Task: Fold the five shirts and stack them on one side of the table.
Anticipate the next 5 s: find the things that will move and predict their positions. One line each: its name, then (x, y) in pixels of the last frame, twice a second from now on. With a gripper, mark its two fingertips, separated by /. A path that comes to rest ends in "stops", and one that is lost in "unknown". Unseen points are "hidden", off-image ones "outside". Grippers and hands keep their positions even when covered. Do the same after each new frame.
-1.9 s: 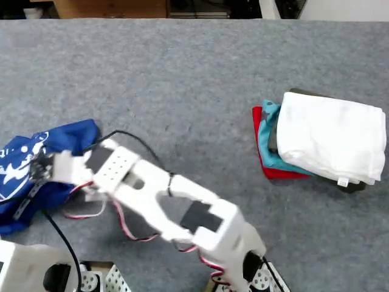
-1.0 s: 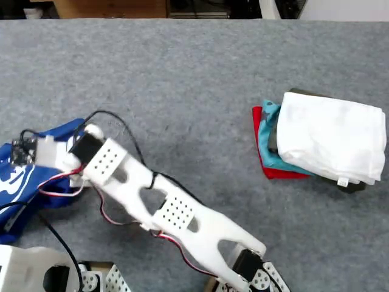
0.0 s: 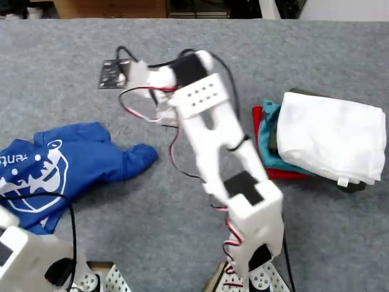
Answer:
blue printed T-shirt: (56, 170) (54, 172) (53, 174) (64, 173) (84, 170) (100, 168) (100, 168) (100, 168) (100, 171) (105, 176) (109, 181)
left gripper: outside outside outside outside outside (36, 141)/(12, 162) (30, 167)/(15, 173) outside outside outside (61, 101)/(27, 131)
right gripper: (165, 127)/(173, 105) (141, 145)/(146, 128) (116, 164)/(120, 151) (129, 156)/(133, 146) (169, 130)/(173, 121) (186, 117)/(192, 107) (125, 152)/(141, 132) (114, 172)/(132, 157) (121, 176)/(134, 165) (132, 189)/(142, 180) (143, 201)/(150, 196)

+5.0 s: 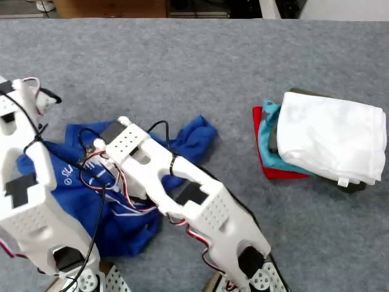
blue printed T-shirt: (109, 181) (113, 181) (115, 182) (110, 178) (101, 171) (92, 171) (91, 171) (92, 170) (92, 172) (93, 176) (98, 183)
left gripper: (61, 101)/(27, 131) (88, 106)/(57, 129) (85, 126)/(68, 133) (50, 127)/(43, 129) (7, 117)/(2, 119) outside outside outside outside outside outside
right gripper: (143, 201)/(150, 196) (153, 196)/(159, 190) (159, 192)/(165, 186) (162, 171)/(171, 162) (167, 137)/(181, 120) (152, 165)/(161, 156) (163, 156)/(170, 149) (165, 145)/(178, 133) (144, 151)/(161, 137) (143, 161)/(155, 151) (159, 174)/(167, 169)

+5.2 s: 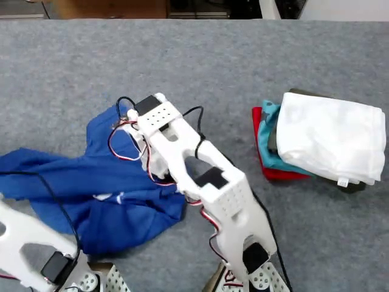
right gripper: (164, 181)/(171, 176) (157, 170)/(171, 159) (130, 146)/(145, 134) (115, 134)/(130, 120) (125, 138)/(140, 124) (128, 143)/(142, 130) (130, 152)/(141, 143) (138, 150)/(148, 142) (146, 141)/(158, 131) (143, 139)/(157, 129) (138, 140)/(152, 129)

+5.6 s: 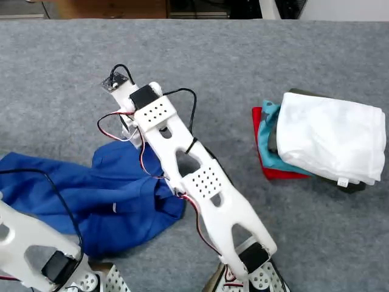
blue printed T-shirt: (101, 193) (101, 193) (101, 193) (106, 185) (105, 181) (107, 170) (115, 163) (117, 164) (115, 168) (118, 170) (119, 173)
left gripper: outside outside outside outside (3, 139)/(0, 159) (11, 127)/(4, 140) (35, 116)/(26, 125) (59, 148)/(41, 155) (56, 164)/(40, 170) (56, 187)/(43, 191) (58, 196)/(45, 199)
right gripper: (131, 141)/(146, 129) (132, 138)/(143, 129) (132, 136)/(140, 129) (154, 112)/(160, 108) (164, 111)/(170, 107) (187, 98)/(194, 95) (226, 85)/(232, 84) (227, 84)/(233, 83) (226, 85)/(232, 84) (216, 87)/(223, 85) (211, 87)/(218, 86)

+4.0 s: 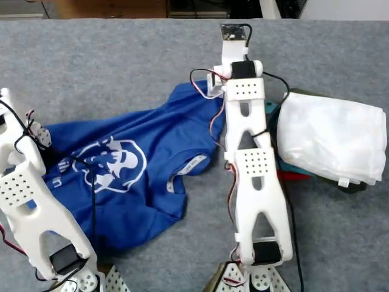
left gripper: (56, 164)/(40, 170) (56, 187)/(43, 191) (58, 196)/(45, 199) (59, 185)/(43, 190) (60, 162)/(38, 173) (59, 150)/(37, 164) (54, 148)/(37, 160) (47, 141)/(29, 156) (50, 146)/(35, 160) (48, 139)/(32, 157) (48, 143)/(36, 153)
right gripper: (226, 85)/(232, 84) (216, 87)/(223, 85) (211, 87)/(218, 86) stops

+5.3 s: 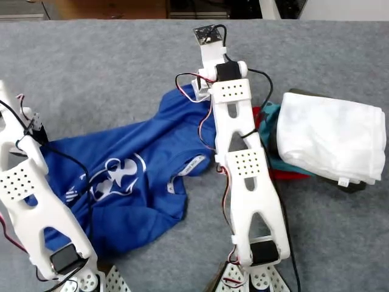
blue printed T-shirt: (117, 173) (114, 163) (111, 152) (148, 96) (158, 109) (161, 125) (176, 109) (185, 155) (173, 163) (131, 133) (120, 120)
left gripper: (47, 145)/(39, 151) (35, 113)/(28, 118) (22, 82)/(16, 85) (8, 72)/(3, 77) outside outside outside (2, 200)/(0, 206) (3, 195)/(0, 203) outside outside
right gripper: (210, 88)/(216, 86) (212, 74)/(219, 72) (215, 60)/(222, 58) (251, 10)/(262, 10) (258, 10)/(272, 0) (282, 0)/(304, 0) (248, 0)/(267, 0) (322, 36)/(353, 12) (255, 24)/(273, 7) (170, 7)/(182, 1) (151, 3)/(161, 0)

